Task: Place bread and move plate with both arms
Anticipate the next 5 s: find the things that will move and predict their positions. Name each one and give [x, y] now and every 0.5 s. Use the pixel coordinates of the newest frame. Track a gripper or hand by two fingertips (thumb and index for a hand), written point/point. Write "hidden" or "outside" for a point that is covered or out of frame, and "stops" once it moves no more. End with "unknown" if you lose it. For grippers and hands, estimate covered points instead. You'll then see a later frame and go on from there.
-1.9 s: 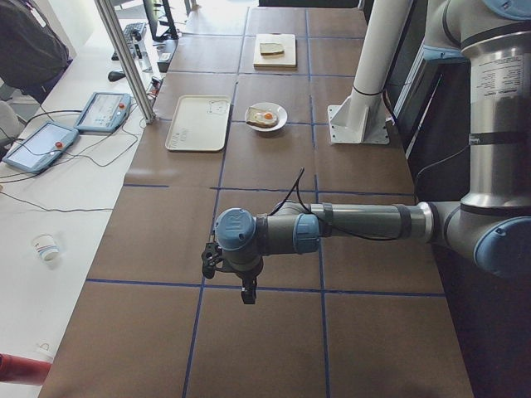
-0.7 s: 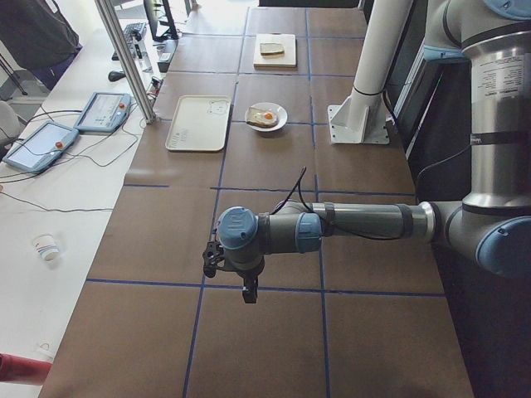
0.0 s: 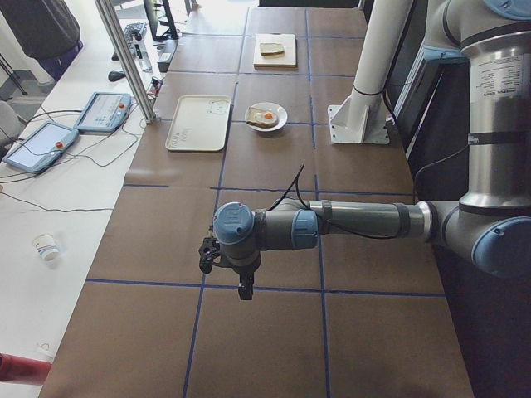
hand on the left: outside outside outside outside outside outside [65, 50]/[58, 54] [42, 54]/[40, 58] outside outside outside
hand on the right: outside outside outside outside outside outside outside [77, 11]/[78, 18] [71, 18]/[73, 25] [64, 26]/[67, 33] outside
robot's left gripper: [250, 293]/[253, 263] [252, 294]/[254, 263] [252, 293]/[255, 263] [244, 274]/[248, 244] [237, 252]/[239, 223] [239, 245]/[241, 218] [237, 243]/[239, 216] stops
robot's right gripper: [267, 2]/outside [265, 1]/outside outside [257, 3]/outside [259, 11]/[259, 6] [263, 32]/[264, 27] [267, 41]/[268, 35] [269, 44]/[270, 39] [270, 45]/[270, 42] stops

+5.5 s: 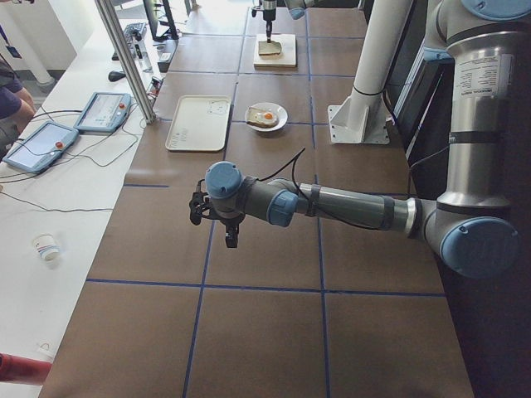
plain bread slice: [270, 48] [254, 41] [252, 55] [258, 81] [264, 104] [265, 107] [265, 110] stops
hand on the left: outside outside outside outside outside outside outside [27, 100]/[31, 103] [48, 86]/[53, 87] [45, 81]/[52, 83] [33, 79]/[42, 82]
hand on the right: outside [10, 58]/[15, 61] outside outside outside outside outside [32, 51]/[38, 55] [51, 64]/[58, 68] [54, 72]/[60, 75] [50, 76]/[57, 80]
robot's left gripper: [235, 242]/[237, 215] [235, 243]/[237, 215] [235, 243]/[237, 216] [235, 243]/[237, 216] [235, 242]/[237, 215] [236, 241]/[237, 214] [236, 237]/[238, 211] [237, 206]/[238, 182] [241, 175]/[239, 152] [254, 149]/[249, 128] [272, 135]/[267, 119]
robot's right gripper: [268, 42]/[268, 42] [257, 33]/[257, 32] [244, 37]/[245, 37] [251, 71]/[251, 72] [267, 98]/[267, 98] [269, 104]/[269, 104] [267, 105]/[267, 104] [254, 91]/[258, 89] [250, 69]/[253, 61] [250, 47]/[248, 36] [252, 32]/[249, 23]

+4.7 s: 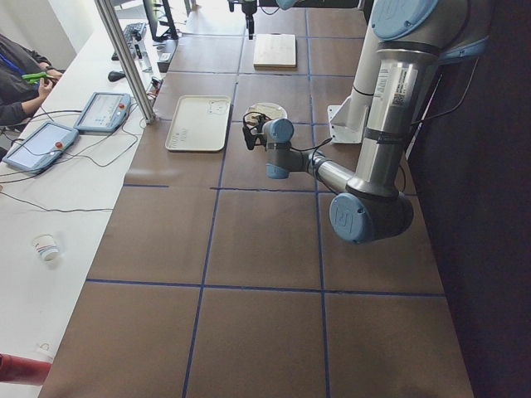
plain bread slice: [265, 112] [265, 112] [265, 112] [265, 112] [265, 112] [265, 110] [259, 107] [233, 100] [206, 94] [189, 111] [188, 116]
white plate with egg toast: [265, 117] [265, 117] [265, 117] [265, 117] [265, 117] [265, 116] [260, 112] [234, 106] [208, 99] [192, 117] [191, 123]
hand on the left: [43, 80]/[51, 82] [25, 78]/[36, 81] [20, 77]/[29, 81] [15, 77]/[23, 80] [19, 78]/[25, 82] [23, 80]/[29, 84] [25, 82]/[31, 87] [28, 84]/[35, 88] [32, 86]/[39, 90] stops
robot's left gripper: [264, 143]/[258, 124] [274, 132]/[270, 118] [272, 133]/[269, 123] [273, 134]/[271, 126] [273, 132]/[271, 125] [273, 128]/[272, 124] [271, 115]/[271, 114] [252, 100]/[252, 100] [223, 103]/[222, 102] [206, 121]/[205, 121] [207, 122]/[206, 122]
robot's right gripper: [250, 39]/[248, 29] [253, 30]/[250, 22] [253, 30]/[250, 22] [253, 30]/[250, 22] [253, 30]/[250, 22] [253, 30]/[250, 21] [252, 26]/[250, 17] [257, 19]/[255, 11] [260, 8]/[258, 2] stops

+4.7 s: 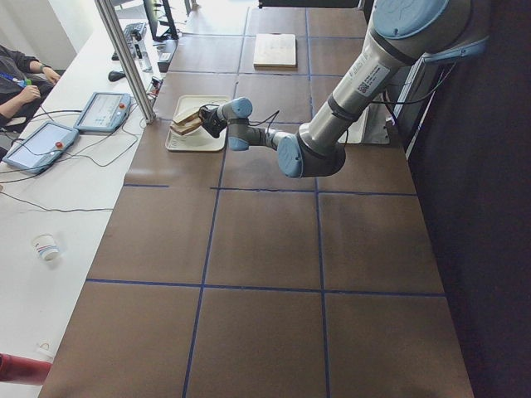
robot's left gripper: [205, 123]/[205, 122] [211, 123]/[208, 121] [220, 132]/[210, 118] [214, 149]/[207, 130] [197, 191]/[198, 169] [194, 240]/[203, 215] [219, 294]/[228, 264] [248, 305]/[254, 273] stops
robot's right gripper: [260, 8]/[259, 2] [260, 8]/[260, 2] [261, 8]/[260, 2] [261, 6]/outside [267, 5]/outside stops

